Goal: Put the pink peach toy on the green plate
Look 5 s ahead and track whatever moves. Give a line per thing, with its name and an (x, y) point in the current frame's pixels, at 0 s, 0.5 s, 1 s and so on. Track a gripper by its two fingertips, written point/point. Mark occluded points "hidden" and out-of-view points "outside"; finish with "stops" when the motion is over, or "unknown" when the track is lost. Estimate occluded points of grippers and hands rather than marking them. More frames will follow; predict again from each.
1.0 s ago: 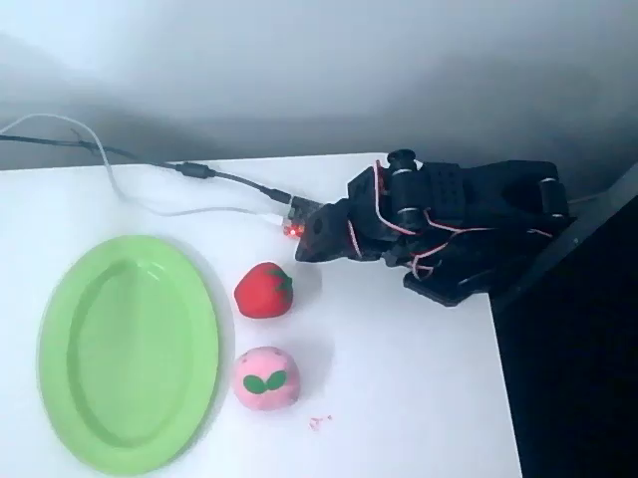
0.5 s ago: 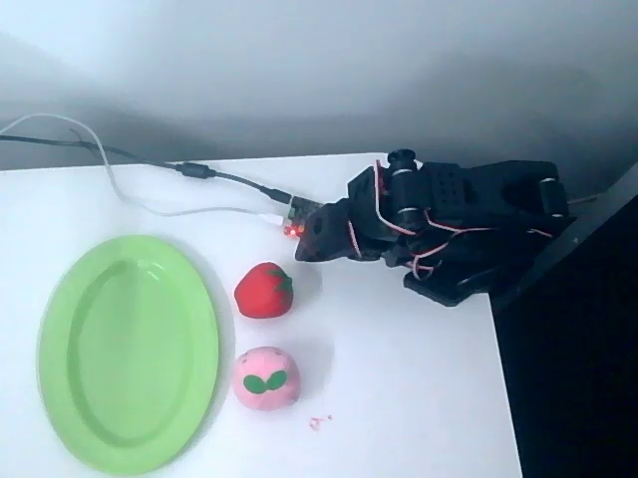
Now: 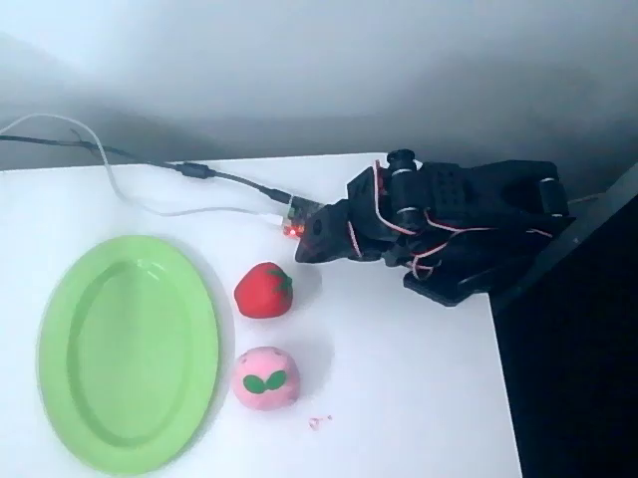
pink peach toy: (266, 378) (266, 378) (266, 378) (266, 378) (266, 378) (252, 411) (183, 354) (131, 355) (143, 341) stops
gripper: (288, 256)/(288, 256) (250, 223)/(250, 223) (140, 288)/(205, 305) (234, 422)/(312, 422) (225, 444)/(299, 436) (217, 460)/(228, 459) (140, 392)/(150, 393) (73, 367)/(83, 367) (76, 361)/(165, 364) (11, 305)/(101, 319) (217, 201)/(217, 201)

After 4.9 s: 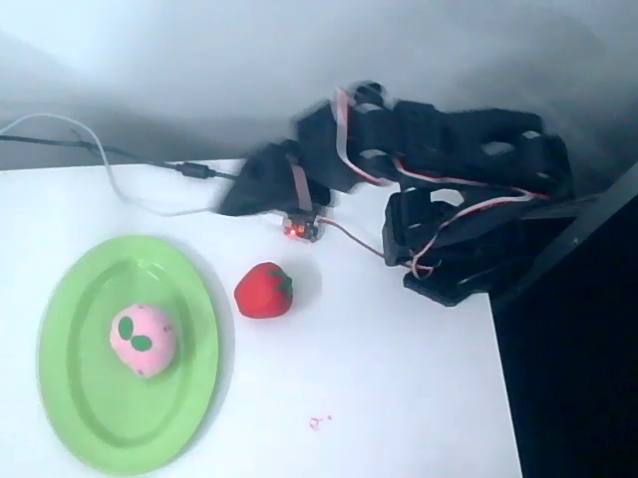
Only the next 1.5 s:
gripper: (160, 184)/(161, 184) (285, 242)/(285, 242) (291, 255)/(291, 255) (293, 259)/(293, 259)

